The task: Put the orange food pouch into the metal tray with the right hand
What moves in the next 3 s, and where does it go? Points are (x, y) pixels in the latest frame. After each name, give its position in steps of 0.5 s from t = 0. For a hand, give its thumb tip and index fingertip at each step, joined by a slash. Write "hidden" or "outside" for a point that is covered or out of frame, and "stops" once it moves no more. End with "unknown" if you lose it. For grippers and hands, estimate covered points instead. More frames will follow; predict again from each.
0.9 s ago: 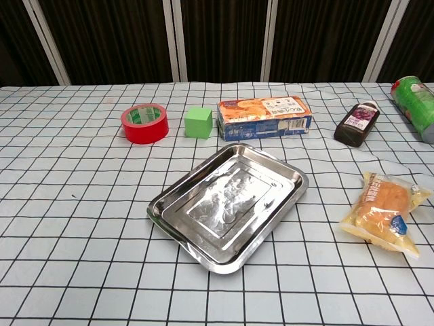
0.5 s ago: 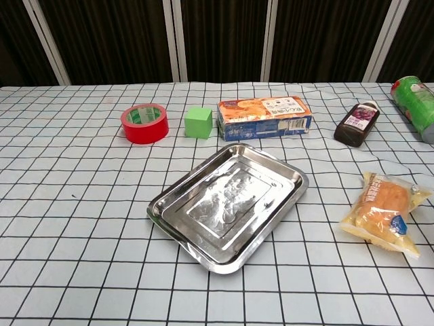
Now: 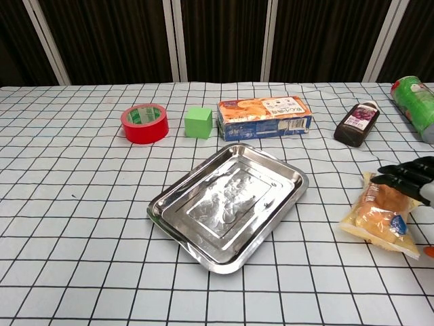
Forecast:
orange food pouch: (384, 213) (380, 217) (375, 206) (285, 162) (237, 181) (254, 188) (254, 188)
five-fingered robot hand: (426, 251)/(371, 179) (408, 247)/(351, 194) (396, 223)/(356, 184) (307, 180)/(273, 139) (251, 191)/(216, 150) (280, 185)/(233, 117) (389, 175)/(344, 92)

